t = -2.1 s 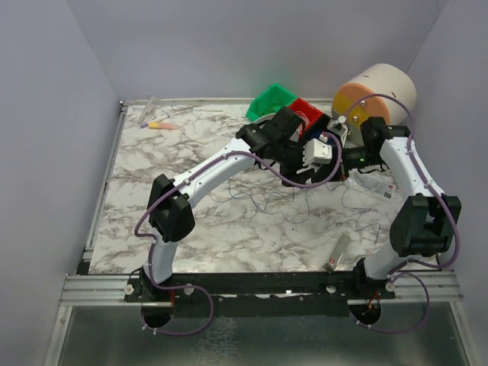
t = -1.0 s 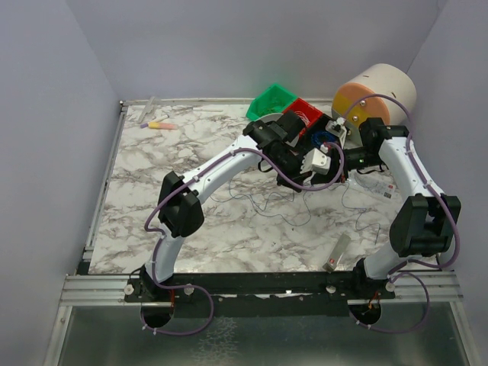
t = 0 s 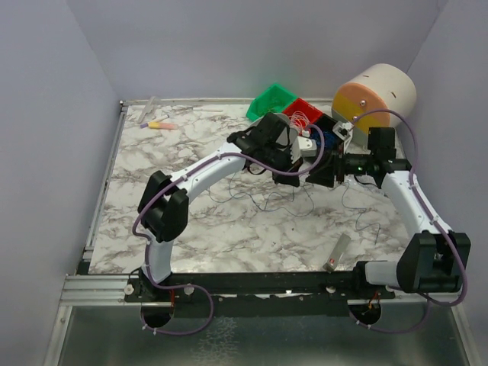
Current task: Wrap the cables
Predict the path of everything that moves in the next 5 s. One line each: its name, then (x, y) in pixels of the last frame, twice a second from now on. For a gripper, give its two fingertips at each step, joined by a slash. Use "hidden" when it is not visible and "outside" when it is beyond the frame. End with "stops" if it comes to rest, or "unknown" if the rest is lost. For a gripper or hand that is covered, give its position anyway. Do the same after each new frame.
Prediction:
robot's left gripper: (299, 185)/(299, 185) (302, 179)/(302, 179) (305, 178)/(305, 178) (305, 178)/(305, 178) (303, 177)/(303, 177) (303, 177)/(303, 177) (285, 151)/(292, 170) (270, 106)/(281, 124) (271, 130)/(276, 139) (275, 145)/(275, 145) (273, 150)/(273, 150)
robot's right gripper: (307, 179)/(309, 172) (305, 172)/(307, 165) (305, 167)/(306, 165) (305, 168)/(306, 165) (306, 167)/(306, 166) (307, 162)/(307, 162) (312, 150)/(312, 150) (315, 137)/(315, 137) (321, 137)/(321, 137) (319, 127)/(319, 127) (315, 137)/(315, 137)

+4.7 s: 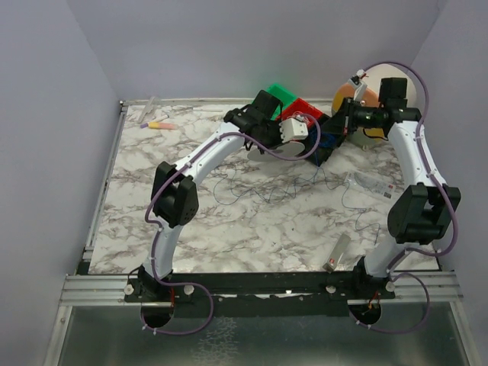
robot's left gripper: (274, 147)/(274, 147) (277, 156)/(277, 156) (281, 160)/(281, 160) (282, 162)/(282, 162) (284, 162)/(284, 162) (287, 160)/(287, 160) (284, 161)/(284, 161) (285, 159)/(285, 159) stops
robot's right gripper: (319, 129)/(319, 129) (311, 144)/(311, 144) (303, 150)/(303, 150) (303, 155)/(303, 155) (303, 157)/(303, 157) (304, 157)/(304, 157) (306, 155)/(306, 155) (306, 157)/(306, 157) (307, 162)/(307, 162) (307, 158)/(307, 158) (309, 154)/(314, 154)

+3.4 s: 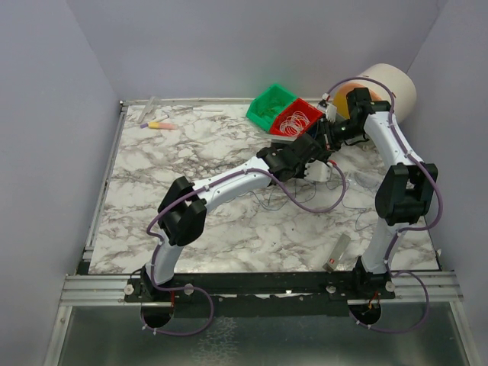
robot's right gripper: (306, 157)/(306, 157) (307, 161)/(307, 161) (307, 158)/(307, 158) (308, 156)/(312, 156) (312, 149)/(317, 148) (313, 154)/(315, 153) (313, 154)/(315, 153) (314, 157)/(314, 157) stops

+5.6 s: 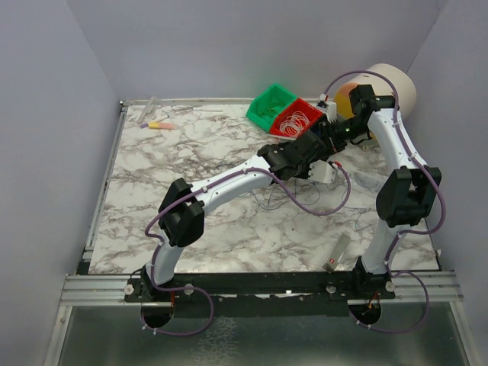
robot's left gripper: (291, 160)/(291, 160) (291, 159)/(291, 159) (291, 160)/(291, 160) (291, 163)/(291, 163) (290, 168)/(290, 168) (283, 173)/(283, 173) (283, 174)/(283, 174) stops
robot's right gripper: (313, 159)/(313, 158) (313, 160)/(314, 159) (312, 158)/(315, 156) (319, 158)/(322, 156) (316, 164)/(317, 162) (314, 173)/(314, 171) (310, 175)/(311, 173) (309, 172)/(310, 171) (309, 177)/(309, 176) stops

